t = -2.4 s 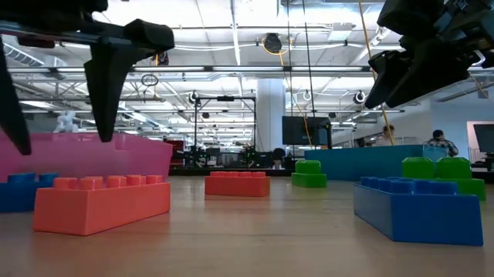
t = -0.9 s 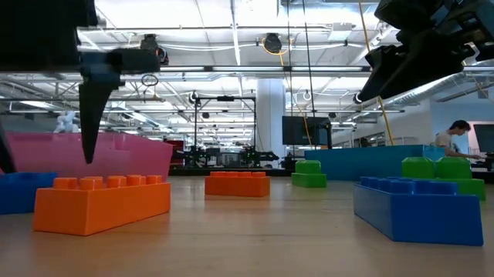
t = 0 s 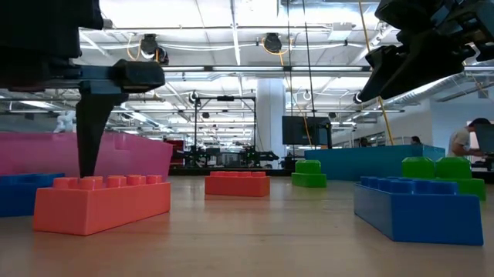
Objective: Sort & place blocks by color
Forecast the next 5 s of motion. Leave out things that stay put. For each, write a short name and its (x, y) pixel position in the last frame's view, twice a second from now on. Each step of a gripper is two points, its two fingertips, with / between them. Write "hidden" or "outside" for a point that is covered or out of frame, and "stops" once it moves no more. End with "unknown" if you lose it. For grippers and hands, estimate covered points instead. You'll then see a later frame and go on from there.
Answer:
blue toy brick: (25, 195) (62, 200) (181, 135) (301, 70) (332, 66) hidden hidden hidden hidden hidden hidden
red toy brick: (102, 205) (113, 205) (138, 207) (162, 208) (167, 209) stops
robot's left gripper: (83, 187)/outside (83, 200)/(28, 212) (213, 126)/(199, 134) (314, 73)/(315, 77) (329, 61)/(333, 57) (331, 82)/(336, 79) (322, 84)/(335, 77) (313, 76)/(326, 67) (266, 74)/(268, 67) (252, 65)/(252, 63) (207, 64)/(207, 63)
robot's right gripper: (378, 91)/(362, 95) (378, 91)/(362, 95) (377, 68)/(362, 75) (386, 17)/(371, 32) (395, 21)/(378, 36) (394, 21)/(378, 37) (394, 20)/(377, 35) (398, 28)/(380, 42) (385, 54)/(374, 65) (383, 100)/(372, 108) (330, 107)/(330, 114)

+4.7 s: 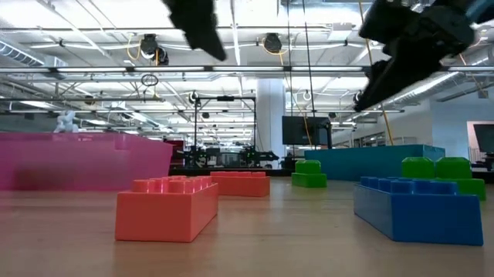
green two-stud block: (309, 174) (309, 174) (312, 174) (316, 175) (315, 174) (308, 170) (254, 99) (204, 70) (139, 86) (132, 97) hidden
robot's left gripper: (225, 60)/(225, 60) (205, 78)/(204, 77) (240, 37)/(240, 35) outside (252, 12)/(253, 10) (252, 13)/(252, 11) (220, 32)/(220, 30) (184, 17)/(185, 16) (165, 6)/(166, 5) stops
robot's right gripper: (368, 97)/(358, 106) (316, 128)/(324, 134) (302, 154)/(313, 159) (316, 166)/(319, 165) (327, 174)/(329, 174) (324, 172)/(323, 170) (261, 99)/(261, 102) (227, 73)/(228, 77) (160, 102)/(163, 104) (152, 101)/(159, 105) (176, 114)/(186, 114)

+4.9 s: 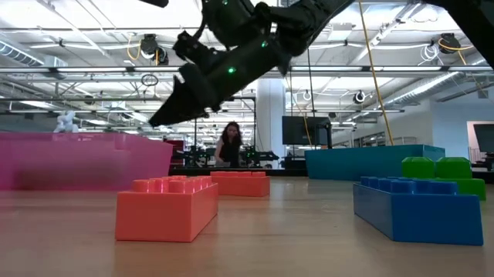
red toy brick: (237, 184) (237, 184) (237, 184) (237, 184) (247, 182) (282, 159) (418, 51) hidden hidden hidden hidden
robot's left gripper: (168, 6)/(169, 5) (168, 9)/(169, 8) (175, 21)/(177, 19) (180, 27)/(192, 22) (179, 27)/(193, 21) (179, 28)/(192, 22) (183, 24)/(195, 19) outside (234, 13)/(244, 2) (242, 11)/outside (245, 7)/outside
robot's right gripper: (164, 118)/(176, 119) (244, 100)/(242, 108) (250, 155)/(250, 149) (249, 164)/(254, 164) (264, 192)/(263, 182) (299, 173)/(294, 168) (433, 45)/(417, 59) outside outside outside outside

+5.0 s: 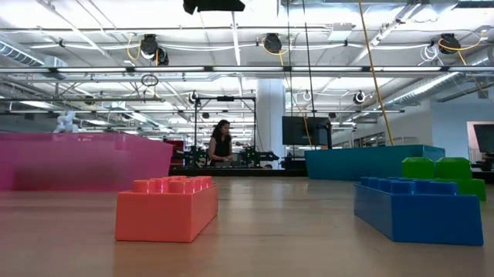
green two-stud block: (442, 179) (442, 179) (442, 179) (442, 179) (438, 178) (412, 153) (365, 97) (317, 41) (298, 19) stops
robot's left gripper: (245, 7)/outside (243, 12)/outside (241, 15)/outside (241, 15)/outside (241, 15)/outside (244, 9)/outside (251, 16)/(253, 2) (266, 17)/outside (284, 22)/(289, 3) (290, 25)/(297, 6) (292, 19)/(294, 11)
robot's right gripper: outside outside/(476, 81) (463, 125)/(436, 134) (458, 145)/(419, 150) (453, 183)/(424, 177) (387, 139)/(378, 136) (302, 41)/(302, 41) (299, 34)/(298, 35) stops

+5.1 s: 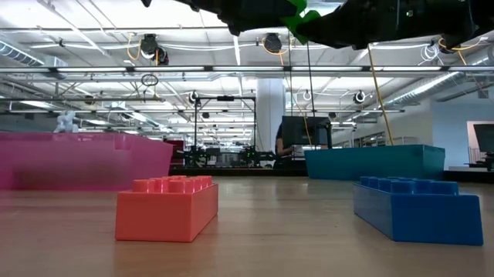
green two-stud block: (298, 19) (283, 35) (183, 72) (111, 107) (73, 121) hidden hidden hidden hidden hidden hidden
robot's left gripper: (292, 17)/(294, 10) (279, 30)/(281, 25) (179, 68)/(182, 67) (98, 102)/(106, 105) (68, 112)/(77, 118) (72, 112)/(87, 122) (153, 81)/(162, 69) (144, 31)/outside (146, 40)/(135, 6) (137, 74)/(112, 51) (137, 92)/(100, 68)
robot's right gripper: (297, 36)/(296, 38) (297, 40)/(296, 44) (300, 58)/(299, 57) (301, 59)/(300, 59) (301, 60)/(300, 60) (301, 59)/(300, 59) (320, 59)/(316, 64) (366, 65)/(348, 72) (381, 54)/(338, 63) (414, 88)/(344, 100) (427, 107)/(338, 116)

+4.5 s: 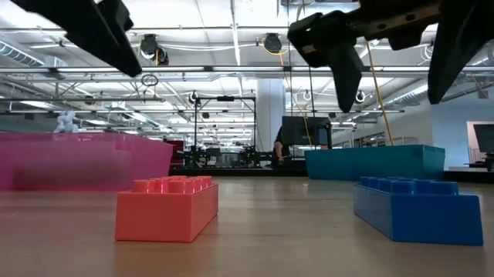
blue toy brick: (418, 211) (418, 211) (420, 211) (391, 208) (357, 152) (343, 105) hidden hidden hidden hidden hidden
robot's left gripper: (137, 74)/(112, 51) (137, 92)/(100, 68) (146, 92)/(117, 69) (148, 93)/(120, 71) (154, 92)/(128, 73) (249, 41)/(251, 27) (273, 20)/(281, 4) (277, 38)/(288, 19) (274, 41)/(284, 14) (196, 9)/outside (167, 0)/outside
robot's right gripper: (414, 88)/(344, 100) (427, 107)/(338, 116) (439, 166)/(348, 159) (416, 191)/(361, 183) (372, 151)/(349, 144) (353, 104)/(350, 99) (381, 105)/(381, 101) (407, 134)/(406, 126) (394, 125)/(396, 115) (335, 52)/(335, 66) (328, 25)/(315, 49)

